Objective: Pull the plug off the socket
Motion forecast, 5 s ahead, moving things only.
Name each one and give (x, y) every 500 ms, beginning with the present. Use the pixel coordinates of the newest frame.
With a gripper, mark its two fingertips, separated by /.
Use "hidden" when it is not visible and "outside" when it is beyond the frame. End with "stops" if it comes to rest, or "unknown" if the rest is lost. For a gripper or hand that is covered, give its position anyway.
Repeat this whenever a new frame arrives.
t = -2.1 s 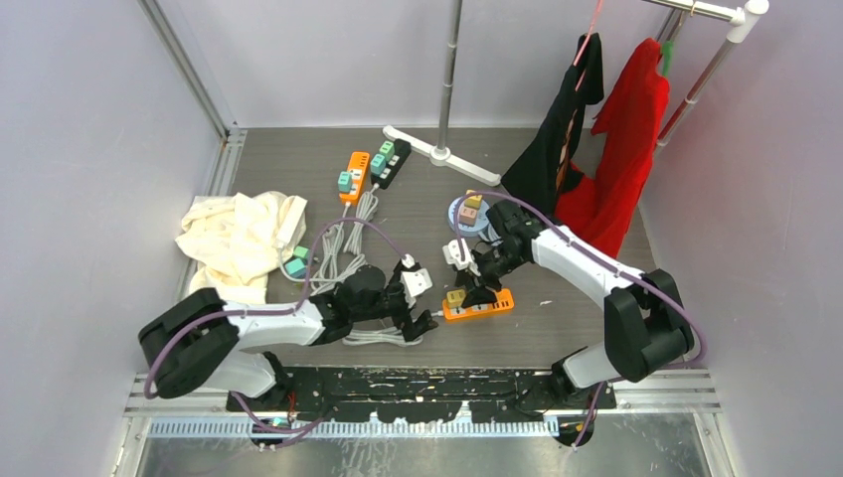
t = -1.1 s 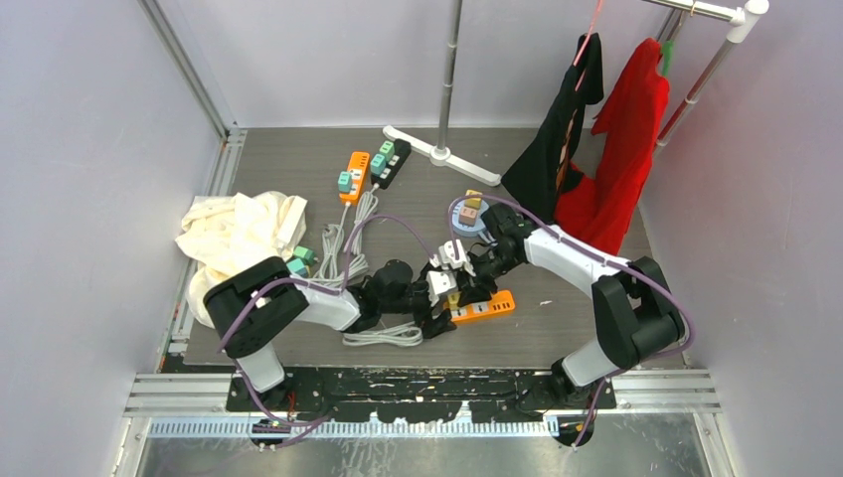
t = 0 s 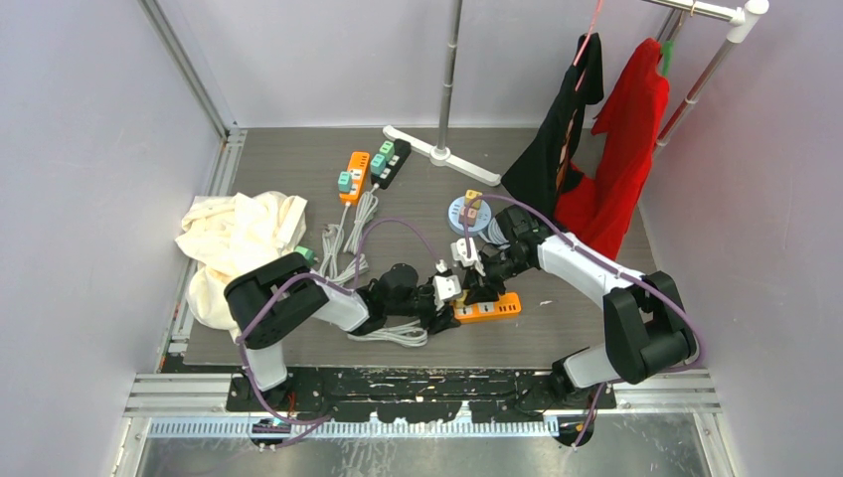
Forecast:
yellow cube plug: (460, 300) (462, 299) (468, 289) (478, 274) (481, 259) (479, 248) hidden hidden hidden hidden hidden
robot's left gripper: (456, 302)/(461, 321) (457, 303)/(461, 321) (456, 302)/(460, 320) (453, 295)/(461, 315) (449, 262)/(466, 290) (439, 214)/(472, 229) (450, 232)/(482, 256) (464, 242)/(486, 260) (466, 245)/(480, 256) (387, 255)/(402, 261) (308, 240)/(325, 239)
robot's right gripper: (464, 303)/(461, 292) (464, 302)/(462, 290) (463, 296)/(461, 285) (480, 281)/(482, 270) (484, 257)/(489, 254) (478, 240)/(481, 242) (475, 239)/(478, 243) (472, 239)/(475, 243) (471, 239)/(476, 245) (474, 244)/(483, 249) (475, 247)/(485, 251)

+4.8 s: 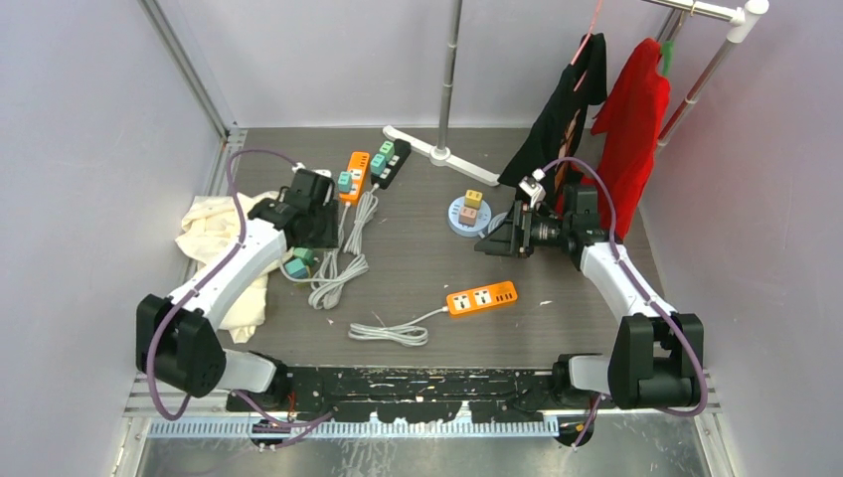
orange power strip: (481, 298) (481, 298) (481, 298) (481, 298) (481, 298) (481, 298) (481, 298) (481, 298) (482, 299) (473, 280) (405, 240)
robot's left gripper: (319, 243)/(335, 243) (309, 239)/(324, 241) (300, 239)/(326, 242) (326, 223)/(352, 221) (384, 234)/(404, 235) (438, 275)/(456, 304) (453, 285)/(470, 315) (468, 288)/(479, 315) (464, 295)/(471, 313) (453, 283)/(461, 301) (389, 243)/(406, 255)
robot's right gripper: (475, 247)/(485, 250) (475, 249)/(485, 252) (477, 250)/(487, 253) (480, 256)/(490, 253) (486, 273)/(497, 264) (497, 272)/(511, 260) (509, 263)/(529, 255) stops

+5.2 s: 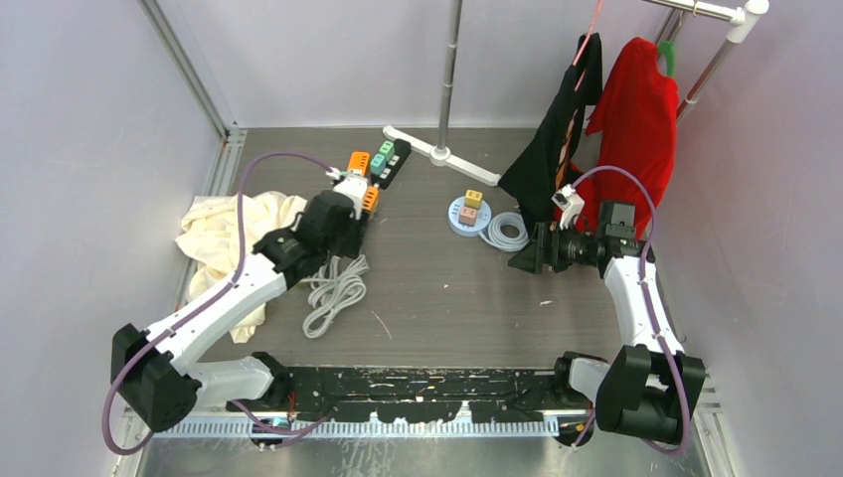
orange power strip: (361, 217) (322, 223) (312, 219) (310, 219) (311, 223) (312, 227) (312, 227) (312, 227) hidden hidden hidden
robot's left gripper: (339, 231)/(359, 238) (304, 230)/(325, 234) (299, 230)/(319, 236) (295, 227)/(314, 232) (291, 230)/(316, 236) (296, 218)/(329, 219) (357, 233)/(377, 221) (393, 230)/(414, 228) (368, 223)/(395, 220) (362, 229)/(389, 226) (364, 234)/(391, 228)
robot's right gripper: (510, 262)/(529, 257) (510, 262)/(529, 257) (510, 262)/(529, 257) (509, 262)/(529, 258) (509, 262)/(529, 258) (511, 264)/(530, 260) (523, 278)/(541, 263) (519, 292)/(529, 265) (500, 269)/(514, 243) (493, 252)/(510, 231) (495, 248)/(512, 230)

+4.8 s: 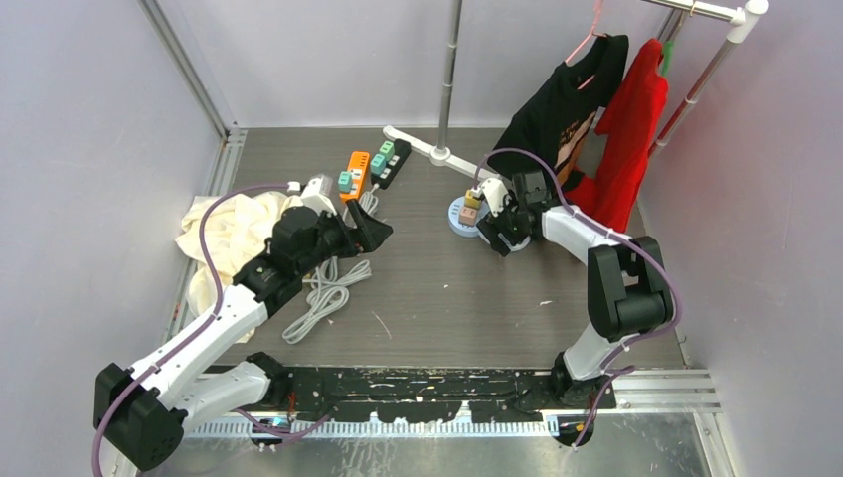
round light blue socket: (469, 216) (469, 214) (465, 240) (463, 277) (470, 320) (470, 320) (470, 320) (471, 319) (472, 315) (466, 301) (458, 290)
yellow cube plug: (473, 199) (472, 197) (466, 221) (460, 258) (462, 304) (463, 304) (464, 305) (466, 304) (469, 299) (459, 287) (447, 280)
pink cube plug: (468, 215) (468, 213) (466, 239) (467, 277) (479, 321) (480, 322) (480, 322) (481, 322) (483, 317) (478, 300) (470, 286)
robot's left gripper: (363, 232)/(390, 227) (366, 236)/(392, 231) (374, 235)/(399, 232) (388, 234)/(410, 239) (418, 261)/(436, 288) (457, 271)/(452, 308) (462, 297)/(448, 325) (469, 292)/(458, 318) (473, 301)/(467, 315) (457, 280)/(459, 296) (440, 271)/(452, 291)
robot's right gripper: (495, 247)/(512, 227) (494, 248)/(505, 235) (493, 251)/(500, 241) (508, 309)/(507, 296) (519, 312)/(516, 280) (511, 311)/(510, 276) (508, 303)/(518, 273) (506, 305)/(516, 276) (506, 304)/(516, 275) (506, 305)/(516, 276) (505, 313)/(508, 275)

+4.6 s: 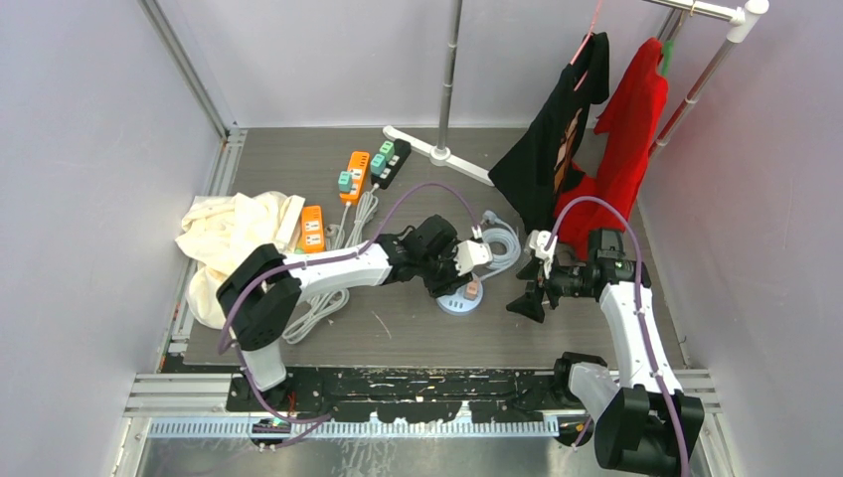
robot's left gripper: (449, 274)/(453, 289) (434, 269)/(450, 295) (433, 241)/(452, 277) (433, 262)/(449, 298) (432, 261)/(447, 298) (430, 266)/(436, 300) (442, 267)/(445, 298) (450, 270)/(452, 292) (452, 277)/(453, 290) (456, 280)/(456, 293) (459, 281)/(460, 295)
robot's right gripper: (507, 306)/(516, 276) (505, 306)/(506, 268) (498, 298)/(494, 260) (493, 300)/(489, 263) (483, 290)/(482, 255) (469, 301)/(470, 267) (466, 296)/(469, 269) (463, 292)/(464, 274) (463, 292)/(465, 274) (471, 298)/(469, 279) (479, 298)/(477, 280)

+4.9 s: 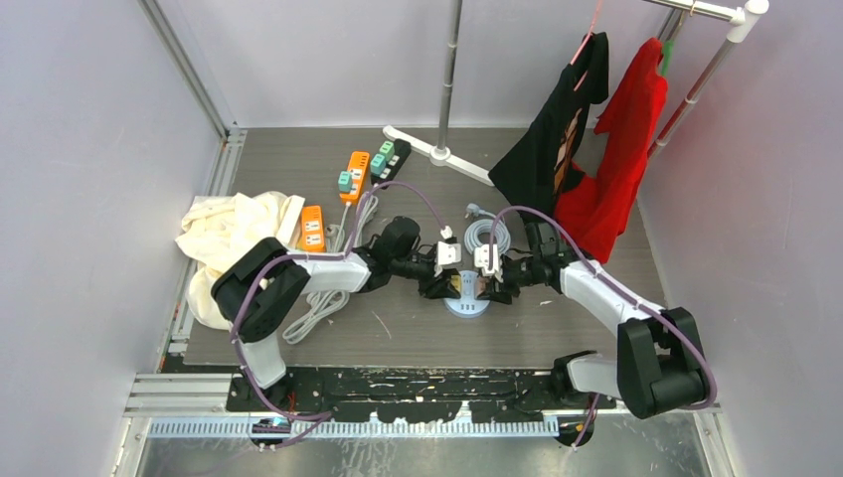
pink cube plug: (481, 286) (482, 288) (483, 288) (482, 286) (485, 285) (485, 283) (485, 282) (488, 283) (492, 280) stops
robot's left gripper: (459, 279)/(459, 293) (459, 282)/(460, 296) (462, 284)/(461, 297) (463, 283)/(463, 297) (464, 282)/(464, 295) (465, 281)/(465, 295) (469, 280)/(468, 294) (468, 278)/(468, 291) (469, 277)/(469, 290) (448, 273)/(457, 298) (440, 247)/(456, 274)
robot's right gripper: (478, 296)/(478, 278) (474, 297)/(474, 279) (473, 299)/(473, 281) (476, 300)/(476, 282) (479, 296)/(481, 278) (474, 295)/(477, 278) (482, 298)/(483, 280) (484, 290)/(487, 273) (474, 293)/(477, 276) (499, 291)/(506, 277) (494, 274)/(501, 266)

